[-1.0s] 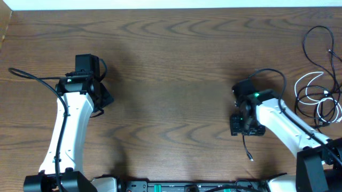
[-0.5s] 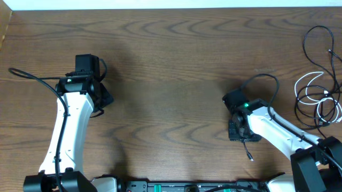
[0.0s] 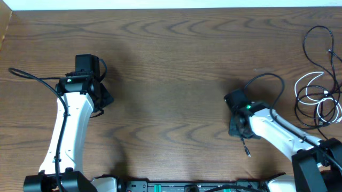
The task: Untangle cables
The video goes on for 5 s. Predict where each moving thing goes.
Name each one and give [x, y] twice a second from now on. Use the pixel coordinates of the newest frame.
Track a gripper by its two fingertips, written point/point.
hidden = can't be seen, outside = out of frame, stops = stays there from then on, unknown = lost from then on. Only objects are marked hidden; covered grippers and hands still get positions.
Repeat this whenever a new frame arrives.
short black cable: [244, 121] [303, 95] [317, 92] [315, 96] stops
robot's left gripper: [87, 109]/[103, 100] [88, 109]/[103, 100] [88, 109]/[103, 100] [88, 109]/[103, 100] [92, 100]/[109, 90] [133, 82]/[153, 80] [111, 115]/[133, 111] [101, 116]/[129, 109] stops
robot's right gripper: [243, 132]/[243, 132] [314, 48]/[314, 48] outside [330, 95]/[340, 105] outside [288, 60]/[310, 69] [252, 83]/[281, 83] [266, 107]/[300, 108] [267, 129]/[301, 131] [275, 110]/[312, 111] [271, 104]/[306, 103]

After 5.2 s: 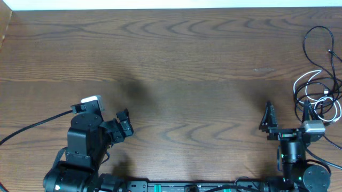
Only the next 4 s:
robot's left gripper: [98, 117]/[127, 110] [98, 117]/[127, 110] [98, 117]/[127, 110] [98, 117]/[127, 110] [98, 117]/[127, 110] [89, 125]/[117, 117] [97, 115]/[123, 110] [100, 108]/[126, 106] [100, 109]/[126, 107]
robot's right gripper: [268, 101]/[303, 100] [260, 102]/[294, 100] [253, 108]/[284, 106] stops

